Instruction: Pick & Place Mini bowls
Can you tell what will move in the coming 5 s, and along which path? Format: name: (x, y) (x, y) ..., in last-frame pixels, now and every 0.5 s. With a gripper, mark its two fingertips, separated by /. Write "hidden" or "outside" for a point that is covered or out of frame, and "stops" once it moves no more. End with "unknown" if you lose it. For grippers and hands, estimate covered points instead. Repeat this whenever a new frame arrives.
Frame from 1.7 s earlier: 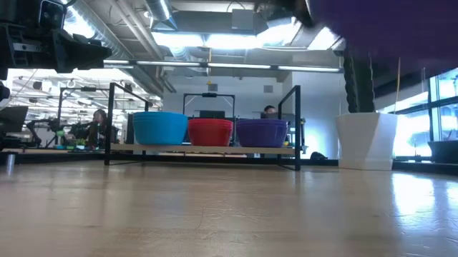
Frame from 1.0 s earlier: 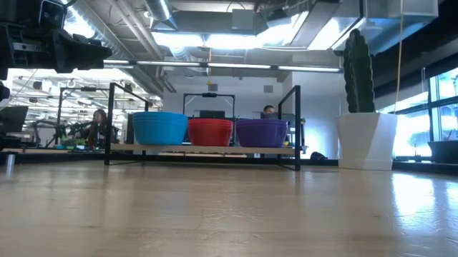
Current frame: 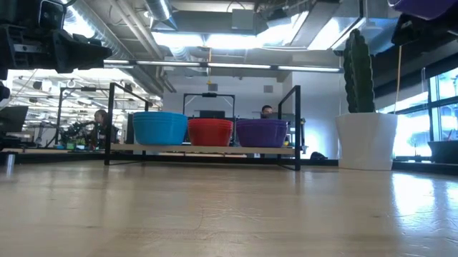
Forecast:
purple mini bowl: (421, 4) (418, 7) (414, 11) (410, 13) (399, 14) (348, 15) (297, 15) (256, 28) (254, 92) (257, 112) (260, 121)
right gripper: outside outside outside outside outside outside outside (260, 24)/(262, 25) (258, 88)/(260, 87) (259, 104)/(263, 101) (261, 108)/(266, 103)

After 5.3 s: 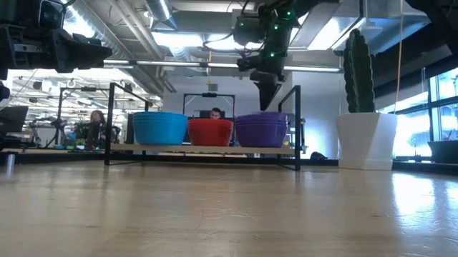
left gripper: (111, 52)/(110, 52) (112, 53)/(110, 53) (112, 54)/(111, 54) (113, 54)/(112, 54) (113, 54)/(112, 54) (110, 34)/(109, 34) (115, 34)/(114, 34) (114, 38)/(112, 38) (112, 42)/(111, 42) (112, 45)/(111, 45) (112, 47)/(111, 47)
right gripper: (263, 110)/(268, 104) outside outside outside (354, 11)/(356, 12) (354, 26)/(356, 28) (366, 19)/(368, 21) (366, 30)/(368, 31) (366, 40)/(368, 41) (367, 49)/(368, 50) (367, 54)/(369, 55)

